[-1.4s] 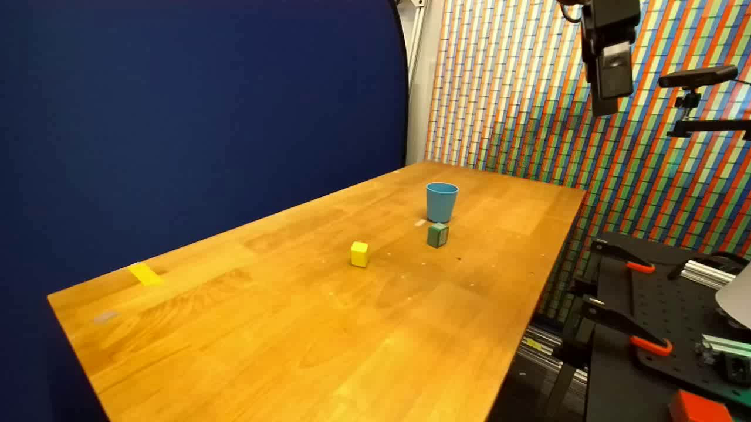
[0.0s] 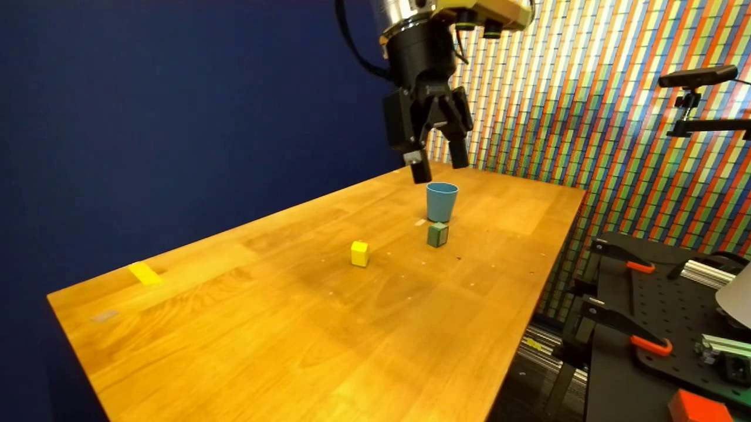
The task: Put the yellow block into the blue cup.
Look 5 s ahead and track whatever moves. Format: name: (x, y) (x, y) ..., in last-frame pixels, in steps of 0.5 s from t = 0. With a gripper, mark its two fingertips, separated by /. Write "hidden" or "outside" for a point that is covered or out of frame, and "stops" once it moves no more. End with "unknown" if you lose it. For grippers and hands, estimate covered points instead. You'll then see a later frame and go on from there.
yellow block: (359, 254) (359, 254) (359, 254) (359, 254) (359, 252) (378, 196) (433, 164) (453, 158) (452, 159) (450, 160) (442, 166)
gripper: (459, 168)/(425, 182) (404, 210)/(371, 233) (385, 226)/(354, 249) (376, 236)/(351, 254) (370, 247)/(358, 256) (386, 195)/(372, 202) (443, 164)/(427, 168) (463, 158)/(446, 161) (463, 159)/(447, 161) (459, 162)/(444, 163) (450, 166)/(436, 166)

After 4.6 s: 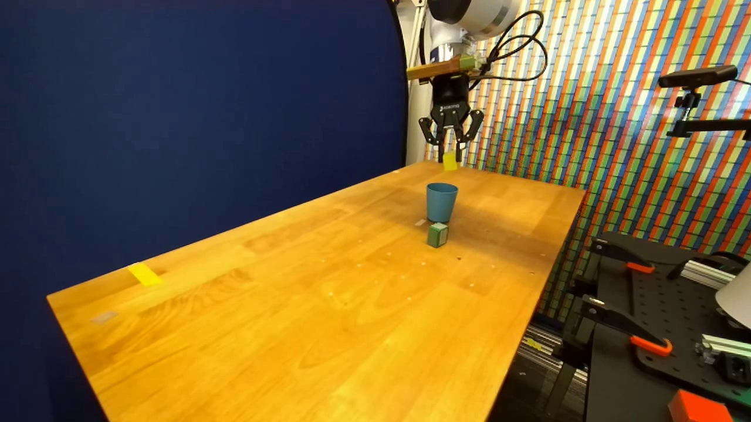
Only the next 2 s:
gripper: (459, 162)/(443, 163) (449, 167)/(434, 167) (441, 174)/(426, 173) (445, 175)/(431, 175) (455, 174)/(436, 173)

